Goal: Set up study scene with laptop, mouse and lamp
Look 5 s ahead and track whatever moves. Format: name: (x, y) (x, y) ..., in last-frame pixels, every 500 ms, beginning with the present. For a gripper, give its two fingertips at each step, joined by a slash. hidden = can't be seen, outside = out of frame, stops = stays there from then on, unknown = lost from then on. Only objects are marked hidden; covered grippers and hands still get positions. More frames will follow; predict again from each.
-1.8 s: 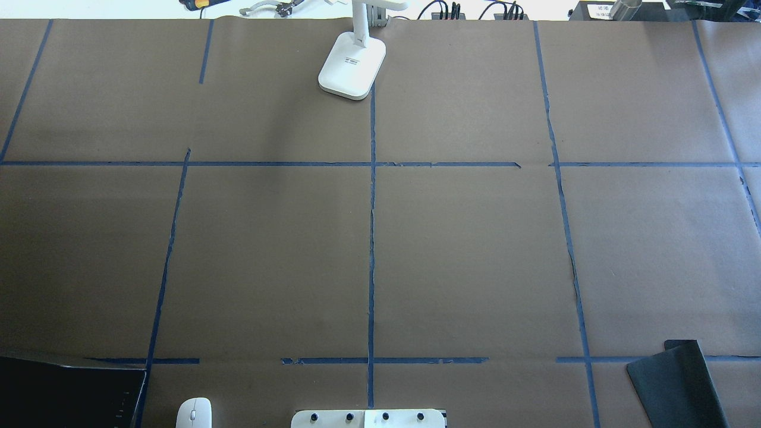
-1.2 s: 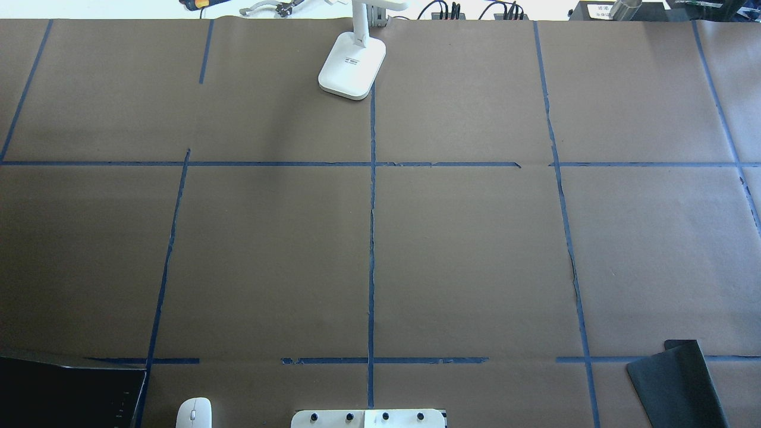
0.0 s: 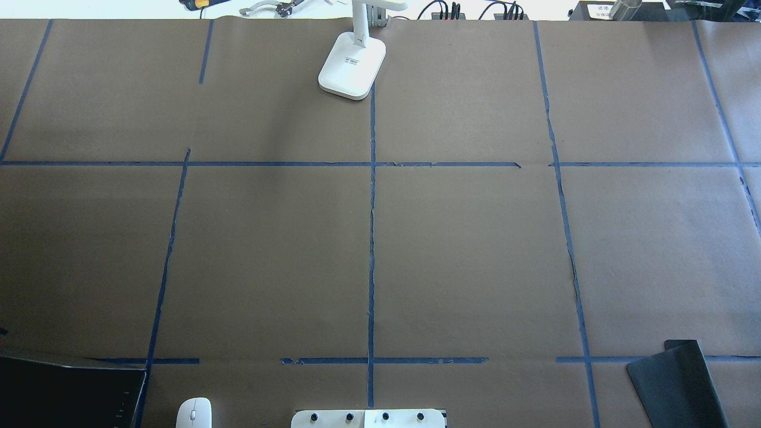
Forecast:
open gray laptop: (62, 411) (74, 385) (86, 359) (98, 333) (197, 227) (290, 193) (346, 184) (347, 173) (341, 164) stops
robot's left gripper: outside outside/(1, 342) (4, 309)/(6, 306) (96, 209)/(98, 206) (204, 138)/(205, 135) (312, 127)/(312, 124) (348, 123)/(348, 120) (345, 114)/(345, 112) (336, 104)/(336, 100) (331, 116)/(334, 89) (313, 126)/(318, 90)

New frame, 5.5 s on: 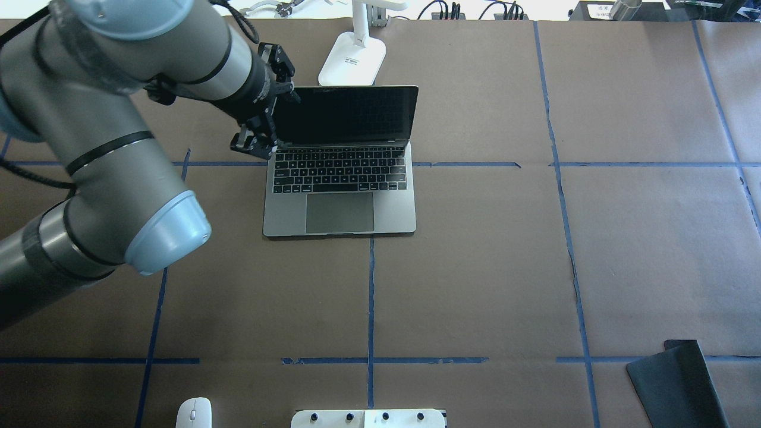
dark mouse pad: (678, 391) (678, 391) (678, 391) (678, 391) (678, 391) (678, 391) (673, 392) (638, 377) (586, 334) (528, 269) (502, 235)
robot's left gripper: (278, 149)/(290, 108) (241, 177)/(270, 125) (210, 194)/(247, 145) (209, 196)/(247, 148) (209, 196)/(247, 148) (208, 196)/(246, 148) (207, 196)/(246, 148) (207, 197)/(245, 148) (207, 197)/(245, 148) (204, 198)/(243, 148) (201, 199)/(240, 149)
robot's right gripper: (751, 191)/outside (686, 250)/(728, 259) (682, 318)/(727, 326) (677, 340)/(719, 346) (685, 347)/(724, 353) (681, 354)/(716, 358) (683, 359)/(701, 361) (661, 348)/(662, 348) (606, 297)/(607, 297) (548, 234)/(548, 234) (509, 184)/(509, 184)

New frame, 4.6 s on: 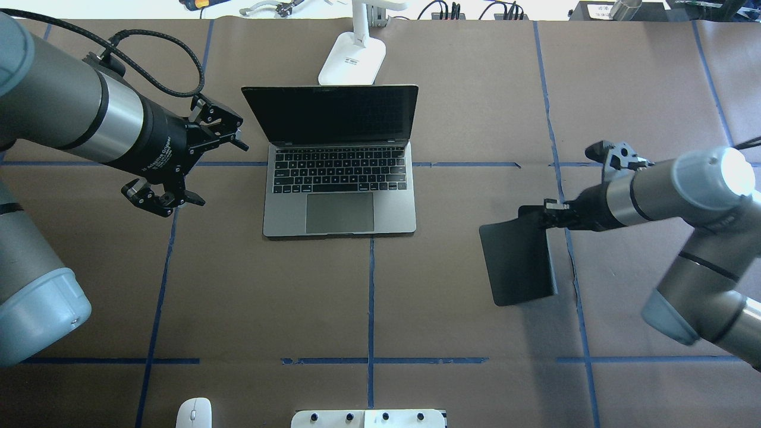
dark mouse pad: (518, 258) (499, 231) (480, 204) (471, 191) stops
robot's left gripper: (203, 198)/(242, 148) (201, 199)/(240, 149) (200, 199)/(239, 150) (169, 218)/(215, 178) (147, 305)/(203, 284) (144, 384)/(202, 373) (171, 400)/(224, 387) (172, 422)/(224, 406) outside/(223, 421) outside/(215, 424) outside/(213, 426)
robot's right gripper: (540, 225)/(540, 225) (505, 178)/(506, 178) (493, 161)/(494, 161) (479, 153)/(500, 160) (494, 127)/(530, 143) (503, 124)/(538, 141) stops

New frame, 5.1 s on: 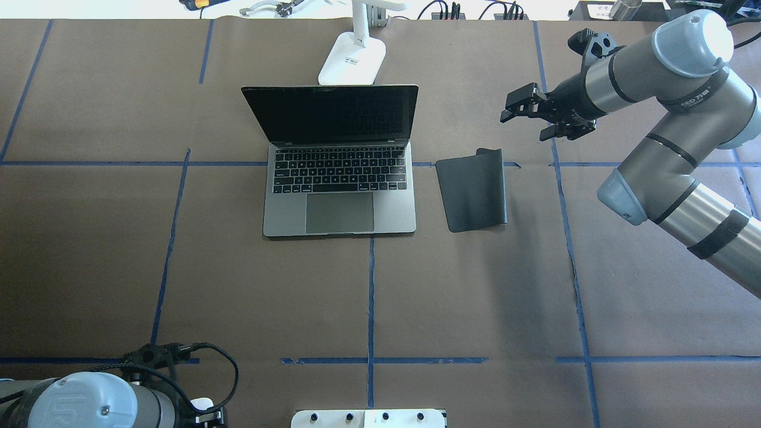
white computer mouse: (194, 418) (255, 384) (315, 349) (376, 314) (428, 264) (479, 212) (486, 190) (477, 185) (473, 184) (473, 184) hidden
robot's left gripper: outside/(218, 426) (239, 408)/(275, 403) (297, 352)/(333, 354) (372, 290)/(406, 290) (432, 235)/(464, 232) (472, 197)/(502, 194) (474, 182)/(502, 180) (463, 179)/(491, 177) (459, 180)/(488, 179) (458, 178)/(500, 175) (482, 171)/(528, 167)
robot's right gripper: (502, 121)/(538, 137) (513, 119)/(549, 136) (542, 112)/(578, 129) (579, 113)/(614, 129) (594, 116)/(630, 132) (601, 123)/(637, 139) stops

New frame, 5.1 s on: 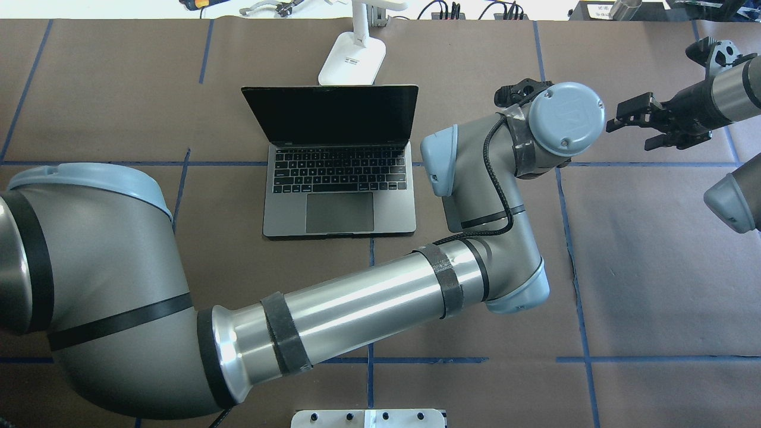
robot's left gripper: (485, 172)/(533, 168) (461, 179)/(512, 174) (389, 175)/(438, 173) (299, 184)/(345, 187) (232, 186)/(277, 195) (139, 178)/(182, 194) (13, 156)/(57, 179) outside outside outside outside
robot's right gripper: (607, 129)/(643, 145) (638, 134)/(674, 148) (694, 139)/(732, 147) (748, 152)/outside outside outside outside outside outside outside outside

